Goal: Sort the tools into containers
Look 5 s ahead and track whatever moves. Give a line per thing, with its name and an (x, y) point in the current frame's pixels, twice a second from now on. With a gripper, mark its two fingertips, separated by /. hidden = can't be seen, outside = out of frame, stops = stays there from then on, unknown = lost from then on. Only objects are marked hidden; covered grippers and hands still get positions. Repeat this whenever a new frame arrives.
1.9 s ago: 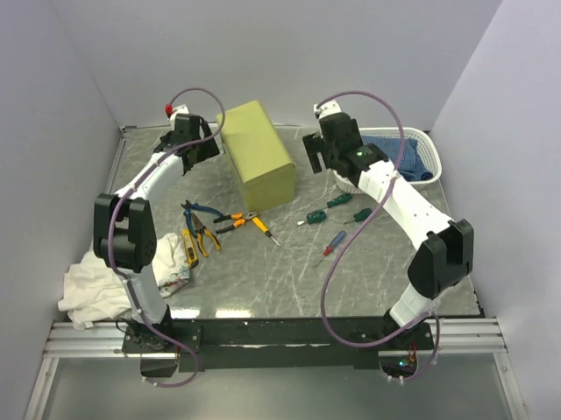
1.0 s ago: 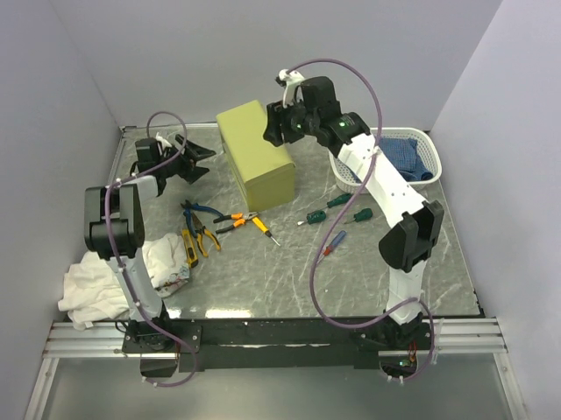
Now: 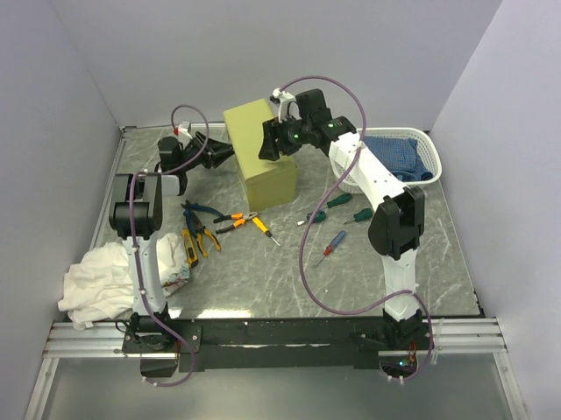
olive green drawer cabinet: (261, 155) (267, 155) (274, 156) stops
robot's left gripper: (234, 152)/(235, 146) (243, 152)/(243, 151) (252, 162)/(252, 161) (252, 162)/(252, 158) (253, 162)/(252, 158) (256, 159)/(256, 157) (253, 162)/(252, 160) (234, 165)/(233, 159) (236, 150)/(236, 143) (248, 154)/(248, 148) (247, 158)/(246, 153)
robot's right gripper: (260, 157)/(274, 150) (259, 158)/(273, 151) (264, 157)/(278, 149) (265, 157)/(278, 147) (265, 156)/(279, 147) (265, 156)/(279, 147) (265, 156)/(279, 147) (265, 156)/(279, 146) (267, 153)/(282, 143) stops

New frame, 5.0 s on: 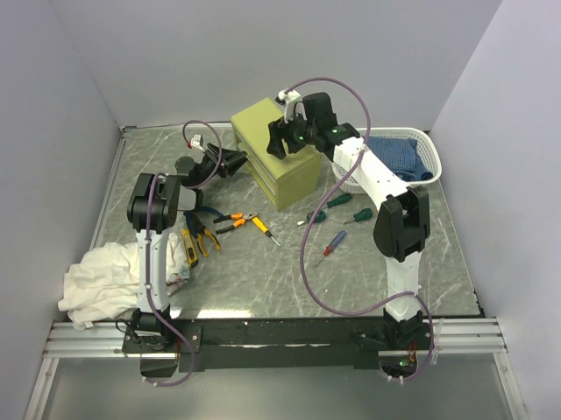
robot's left gripper: (247, 158)/(246, 152) (248, 155)/(247, 148) (251, 154)/(250, 147) (253, 146)/(253, 144) (240, 151)/(240, 149) (224, 159)/(224, 157) (203, 158)/(210, 149) (173, 168)/(193, 158) (157, 163)/(181, 155) (143, 168)/(170, 164) (144, 171)/(171, 167)
robot's right gripper: (269, 152)/(285, 142) (269, 152)/(285, 142) (269, 152)/(285, 142) (270, 152)/(286, 141) (270, 151)/(285, 140) (268, 149)/(283, 138) (270, 146)/(287, 135) (331, 208)/(344, 191) (325, 223)/(325, 203) (319, 223)/(316, 210) (317, 223)/(314, 213)

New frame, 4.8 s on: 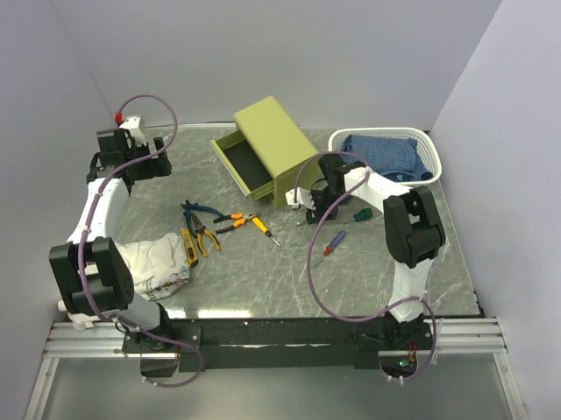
stubby green flathead screwdriver: (313, 219) (310, 225) (279, 175) hidden hidden (244, 175) stops
blue and red screwdriver: (331, 247) (331, 247) (331, 247) (331, 247) (331, 247) (331, 247) (331, 247) (302, 218) (253, 172) (239, 161) hidden
robot's left gripper: (142, 169)/(170, 166) (146, 166)/(173, 162) (144, 158)/(171, 152) (145, 171)/(171, 163) (143, 168)/(167, 159) (153, 171)/(175, 164) (154, 175)/(176, 168) stops
robot's right gripper: (317, 222)/(315, 213) (315, 229)/(312, 219) (278, 181)/(280, 171) (240, 170)/(246, 163) (238, 175)/(257, 158) (314, 206)/(318, 183) (336, 245)/(328, 226) (333, 239)/(332, 238) (257, 170)/(257, 166) (242, 177)/(251, 168) (271, 181)/(282, 162)

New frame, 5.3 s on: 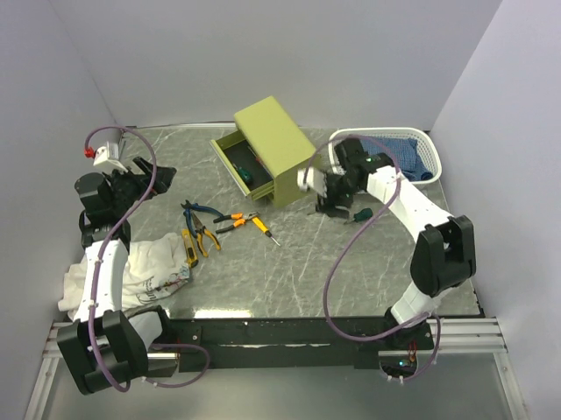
short green screwdriver: (360, 216) (360, 216) (359, 218) hidden hidden hidden (255, 179) stops
long green screwdriver: (334, 203) (334, 203) (334, 203) hidden (334, 203) (334, 203) (334, 203) hidden hidden (332, 208) (310, 201)
robot's left gripper: (152, 175)/(173, 168) (151, 177)/(173, 170) (149, 178)/(170, 171) (150, 179)/(171, 171) (149, 178)/(170, 171) (149, 179)/(169, 172) (149, 180)/(170, 172) (150, 182)/(170, 173) (145, 184)/(165, 175) stops
robot's right gripper: (330, 217)/(330, 196) (359, 223)/(353, 206) (366, 223)/(362, 213) (324, 209)/(320, 199) (245, 169)/(251, 159) (240, 170)/(257, 156) (297, 205)/(301, 181) (335, 227)/(327, 208) (340, 213)/(333, 195) (343, 206)/(340, 200) (330, 220)/(328, 213)

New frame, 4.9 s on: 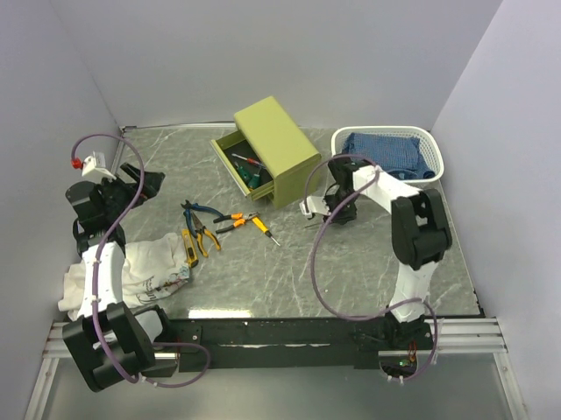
long green screwdriver: (330, 220) (253, 149) (247, 153) (253, 167) (255, 171) (255, 171) (255, 171) (255, 171) hidden (255, 171) (257, 171)
yellow screwdriver: (264, 229) (264, 229) (264, 229) (264, 229) (264, 229) hidden hidden (268, 223) (248, 169) hidden (240, 155)
orange and black pliers: (236, 220) (236, 220) (236, 220) (236, 220) (236, 220) (236, 220) (235, 222) (235, 228) stops
robot's left gripper: (142, 183)/(161, 173) (147, 188)/(165, 177) (146, 186)/(165, 176) (149, 186)/(167, 176) (150, 187)/(169, 177) (150, 190)/(169, 180) (150, 190)/(169, 180) (150, 190)/(169, 179) (150, 189)/(169, 179) (153, 189)/(172, 179) (195, 182)/(203, 179)
robot's right gripper: (341, 223)/(338, 216) (259, 169)/(262, 161) (245, 165)/(256, 158) (262, 193)/(276, 179) (268, 230)/(276, 217) (258, 234)/(266, 222) (260, 234)/(264, 229) (277, 239)/(278, 238) (247, 168)/(249, 167) (237, 166)/(254, 155) (297, 98)/(300, 97)

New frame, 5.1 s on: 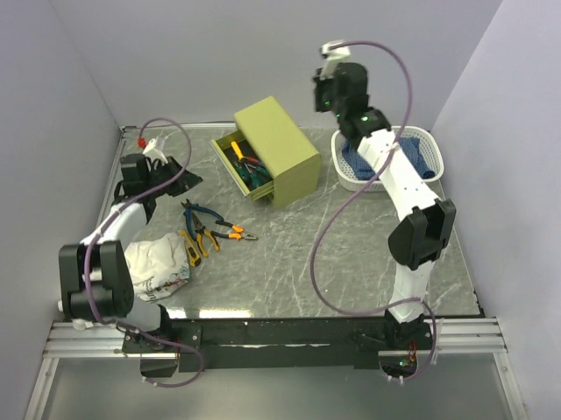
robot's left gripper: (200, 179)/(201, 178) (217, 175)/(217, 175) (230, 175)/(230, 175) (254, 170)/(254, 170) (261, 163)/(261, 163) (243, 170)/(256, 166) (244, 170)/(251, 162) (252, 169)/(256, 162) (261, 168)/(262, 166) (253, 174)/(254, 173) (241, 186)/(242, 185)
robot's right gripper: (314, 91)/(314, 91) (314, 131)/(314, 131) (302, 142)/(302, 142) (303, 150)/(303, 150) (303, 154)/(304, 154) (304, 157)/(304, 157) (306, 162)/(307, 162) (308, 166)/(309, 166) (308, 166)/(310, 166) (308, 140)/(310, 139) (270, 146)/(272, 145)

